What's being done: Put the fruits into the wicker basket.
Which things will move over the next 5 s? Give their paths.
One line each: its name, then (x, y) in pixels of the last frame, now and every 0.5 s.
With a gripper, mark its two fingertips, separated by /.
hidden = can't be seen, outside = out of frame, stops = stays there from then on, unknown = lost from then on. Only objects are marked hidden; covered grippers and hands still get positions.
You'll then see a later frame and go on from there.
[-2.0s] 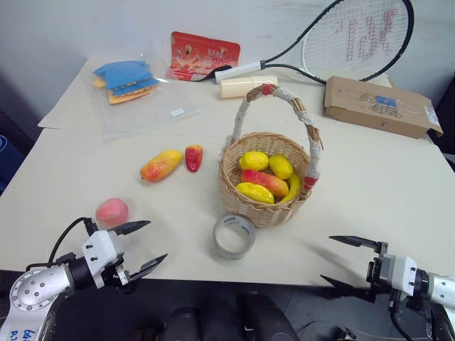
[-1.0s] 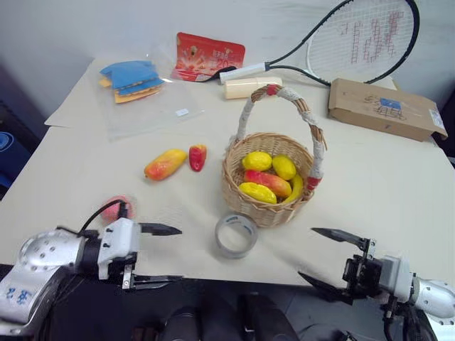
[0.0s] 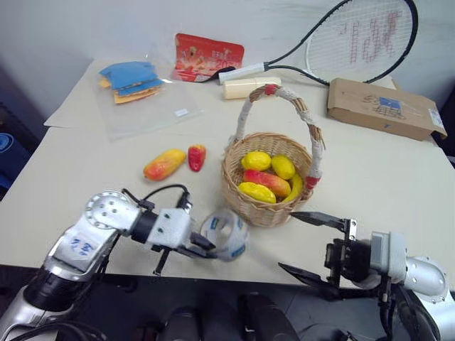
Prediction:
clear tape roll: (225, 235) (35, 195) (45, 202) (54, 198) (49, 198) (49, 198) (49, 198) (49, 198) (55, 196) (55, 198) (49, 201)
pink peach: hidden (111, 211) (111, 211) (114, 209) (117, 212) (121, 213) (120, 209) (120, 205) (154, 190) (250, 165) (274, 178)
left gripper: (215, 247)/(217, 256) (44, 198)/(50, 199) (40, 212)/(47, 214) (90, 198)/(97, 214) (119, 199)/(122, 208) (127, 202)/(129, 206) (125, 200)/(130, 209) (123, 198)/(131, 212) (155, 182)/(165, 201) (245, 146)/(254, 175) (237, 144)/(246, 175)
right gripper: (290, 213)/(278, 264) (267, 202)/(260, 258) (269, 206)/(262, 259) (271, 202)/(263, 253) (275, 217)/(268, 267) (282, 217)/(273, 265) (283, 221)/(274, 269) (284, 225)/(275, 274) (300, 216)/(285, 259) (339, 184)/(307, 216) (327, 191)/(296, 226)

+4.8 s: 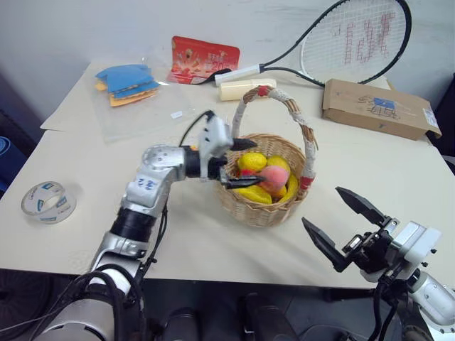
pink peach: (273, 178) (275, 178) (278, 178) (280, 184) (289, 191) (285, 190) (280, 189) (282, 189) (283, 190) (284, 190) (288, 191)
yellow-red mango: hidden hidden (167, 164) (164, 157) (164, 145) (229, 156) (240, 163) (240, 163) (241, 163) (241, 163) (246, 163)
small red wax apple: hidden hidden (199, 158) (198, 157) (201, 157) (196, 159) (190, 158) (191, 158) (192, 158) (191, 155) (219, 152)
wicker basket: (265, 167) (269, 168) (272, 168) (272, 168) (276, 168) (270, 167) (264, 166) (265, 167) (266, 167) (267, 167) (272, 168)
left gripper: (258, 144)/(266, 178) (204, 143)/(216, 170) (151, 141)/(167, 161) (155, 140)/(169, 159) (161, 136)/(170, 159) (225, 132)/(232, 162) (173, 143)/(184, 171) (182, 141)/(196, 162) (190, 139)/(208, 153) (190, 141)/(207, 152) (223, 139)/(233, 160)
right gripper: (336, 187)/(301, 217) (314, 197)/(287, 238) (292, 208)/(273, 258) (293, 204)/(272, 253) (297, 187)/(271, 232) (305, 184)/(275, 225) (307, 187)/(277, 226) (300, 185)/(272, 224) (294, 184)/(268, 222) (295, 188)/(267, 226) (319, 184)/(284, 215)

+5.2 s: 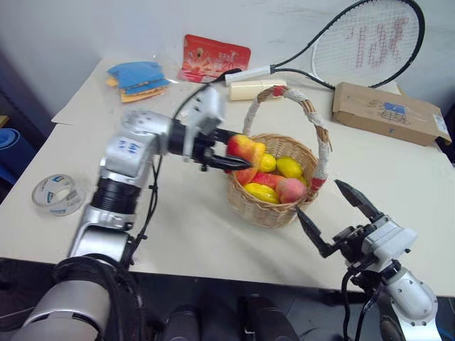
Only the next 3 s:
clear tape roll: (58, 195) (45, 204) (49, 199) hidden hidden hidden (44, 205)
pink peach: (291, 191) (281, 188) (287, 190) (293, 193) (331, 191) (364, 184) (391, 179)
yellow-red mango: (249, 163) (237, 163) (244, 163) (248, 166) (289, 161) (328, 150) (360, 143)
small red wax apple: (238, 151) (257, 172) (262, 175) (267, 178) (306, 174) (341, 165) (371, 159)
wicker basket: (276, 168) (264, 166) (271, 167) (277, 170) (317, 167) (353, 159) (382, 153)
left gripper: (246, 137)/(252, 166) (247, 139)/(254, 172) (188, 178)/(186, 215) (198, 174)/(198, 213) (197, 181)/(198, 217) (190, 192)/(193, 226) (176, 198)/(183, 231)
right gripper: (335, 180)/(296, 207) (342, 181)/(306, 203) (311, 147)/(284, 168) (298, 164)/(294, 170) (353, 162)/(342, 179) (404, 159)/(383, 189) (437, 186)/(403, 218)

